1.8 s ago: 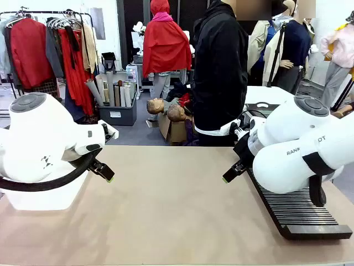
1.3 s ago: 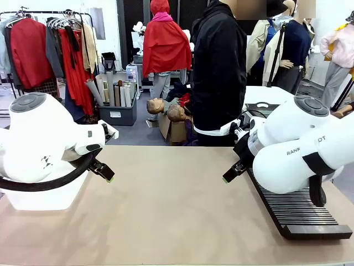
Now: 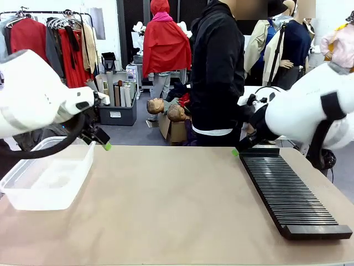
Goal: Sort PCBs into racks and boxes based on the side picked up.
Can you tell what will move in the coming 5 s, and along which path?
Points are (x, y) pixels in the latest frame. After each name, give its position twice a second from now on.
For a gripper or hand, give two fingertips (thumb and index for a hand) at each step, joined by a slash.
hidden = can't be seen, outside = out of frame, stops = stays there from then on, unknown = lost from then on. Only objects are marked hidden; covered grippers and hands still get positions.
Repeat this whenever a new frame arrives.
black tray with handles: (267, 113) (268, 111) (266, 106) (251, 106) (227, 110) (197, 118) (180, 123) (183, 124) (182, 124) (180, 125) (178, 127)
green circuit board: hidden hidden hidden (241, 110) (214, 113) (179, 119) (161, 123) (166, 122) (169, 114) (171, 110) (173, 116)
green circuit board: hidden hidden (257, 101) (247, 103) (229, 108) (204, 117) (191, 123) (194, 123) (192, 124) (190, 124) (189, 125)
hand on the left: outside outside (276, 112)/(273, 118) (241, 111)/(237, 116) (203, 112)/(197, 116) (164, 112)/(156, 115) (156, 116)/(142, 117) (171, 119)/(154, 119) (172, 111)/(159, 113) (174, 106)/(163, 111) (175, 111)/(164, 117)
hand on the right: outside outside (250, 94)/(258, 95) (251, 95)/(260, 96) (242, 101)/(250, 103) (226, 112)/(232, 115) (219, 119)/(224, 123) (223, 121)/(228, 124) (221, 120)/(226, 125) (219, 120)/(223, 125) (217, 121)/(221, 125)
robot's left gripper: (108, 149)/(91, 143) (86, 130)/(73, 131) (53, 113)/(42, 118) (34, 113)/(28, 117) (33, 117)/(29, 119) (34, 117)/(30, 120) (37, 116)/(32, 121) stops
robot's right gripper: (250, 145)/(234, 152) (258, 133)/(248, 134) (282, 136)/(279, 134) (303, 133)/(304, 126) (316, 127)/(315, 113) stops

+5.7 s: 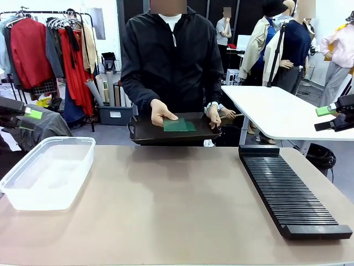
green circuit board: (175, 125) (173, 127) (173, 128) (172, 127) (172, 127) (172, 127) (171, 128) (171, 130) stops
hand on the right: (213, 122)/(218, 126) (213, 124)/(218, 128) (215, 124)/(220, 129) (216, 125)/(221, 130) (218, 127)/(222, 131) stops
robot's left gripper: (42, 118)/(36, 128) (64, 128)/(56, 144) (80, 128)/(74, 149) (86, 125)/(85, 147) (97, 126)/(98, 148) (116, 123)/(118, 145) (136, 124)/(137, 147) (154, 125)/(155, 147) (166, 124)/(166, 146) (170, 125)/(169, 147) (173, 129)/(172, 142)

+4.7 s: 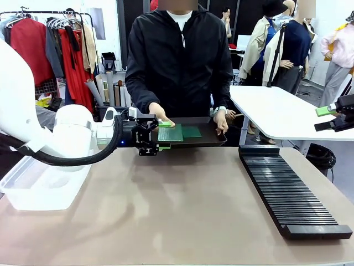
green circuit board: (170, 132) (171, 132) (171, 132) (171, 132) (171, 132) (171, 132) (171, 132) (168, 131) (164, 127) (140, 114) (102, 121)
hand on the left: (174, 125)/(161, 130) (174, 125)/(161, 130) (174, 124)/(161, 130) (174, 124)/(161, 130) (165, 125)/(155, 130) (151, 125)/(144, 131) (137, 126)/(133, 131) (133, 126)/(130, 131) (136, 125)/(132, 131) (139, 127)/(136, 132) (139, 127)/(136, 132)
robot's left gripper: (170, 126)/(170, 146) (173, 131)/(173, 140) (173, 135)/(173, 136) (173, 136)/(173, 136) (173, 136)/(173, 136) (173, 136)/(173, 137) (173, 136)/(173, 137) (173, 136)/(173, 137) (165, 130)/(165, 131) (140, 118)/(140, 118) (99, 125)/(99, 125)

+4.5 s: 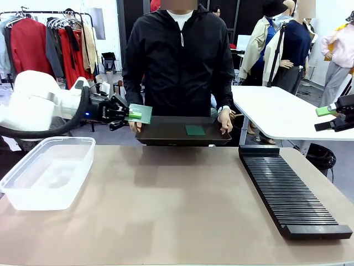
green circuit board: (140, 114) (102, 121) (64, 129) (53, 140) (53, 155) (55, 167) (62, 172) (65, 178) stops
hand on the right: (225, 127)/(228, 132) (225, 127)/(229, 132) (225, 127)/(229, 132) (225, 127)/(229, 131) (226, 126)/(230, 130) (227, 126)/(231, 131) (228, 127)/(232, 131) (229, 127)/(233, 131) (230, 127)/(233, 131) (221, 123)/(230, 126) (203, 119)/(219, 121)
robot's left gripper: (140, 118)/(140, 118) (99, 125)/(99, 125) (58, 135)/(58, 135) (53, 142)/(52, 143) (53, 160)/(52, 160) (55, 175)/(55, 175) (63, 175)/(59, 177) (71, 163)/(58, 169) (69, 151)/(49, 155) stops

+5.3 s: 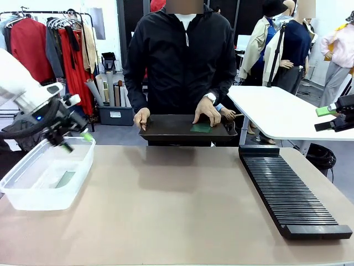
black tray with handles: (188, 129) (188, 128) (186, 128) (184, 126) (181, 126) (181, 126) (181, 126) (181, 126) (180, 126) stops
green circuit board: (201, 128) (199, 123) (194, 114) (186, 99) (181, 114) (179, 118) stops
hand on the left: (143, 123)/(141, 129) (143, 123)/(141, 129) (141, 122)/(140, 128) (139, 122)/(138, 127) (137, 123)/(135, 128) (136, 123)/(135, 129) (136, 123)/(135, 129) (136, 123)/(134, 129) (135, 123)/(133, 129) (134, 124)/(132, 130) (133, 125)/(132, 131)
hand on the right: (194, 123)/(212, 125) (195, 120)/(208, 121) (190, 109)/(200, 113) (182, 95)/(187, 103) (176, 108)/(187, 115) (175, 112)/(188, 117) stops
robot's left gripper: (87, 143)/(70, 152) (98, 106)/(89, 124) (64, 88)/(59, 110) (62, 105)/(58, 124) (61, 106)/(59, 125) (62, 106)/(59, 125) (62, 106)/(59, 125) (62, 106)/(59, 125) (65, 106)/(63, 126) (74, 108)/(73, 129) (92, 114)/(91, 135)

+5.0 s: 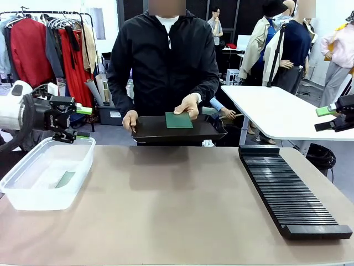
green circuit board: (179, 120) (176, 122) (176, 129) (178, 130) (178, 129) (179, 130) (178, 132) (179, 134) stops
hand on the right: (174, 113)/(189, 118) (173, 115)/(186, 120) (173, 122)/(185, 126) (175, 123)/(187, 127) (175, 122)/(188, 127) (175, 122)/(188, 127) (176, 124)/(188, 129) (176, 126)/(189, 130) (178, 124)/(190, 129) stops
robot's left gripper: (92, 114)/(91, 135) (100, 116)/(99, 138) (107, 121)/(106, 143) (113, 123)/(113, 146) (124, 122)/(124, 145) (139, 124)/(139, 148) (154, 126)/(153, 150) (167, 127)/(167, 150) (180, 128)/(179, 151) (182, 126)/(180, 146) (185, 125)/(184, 142)

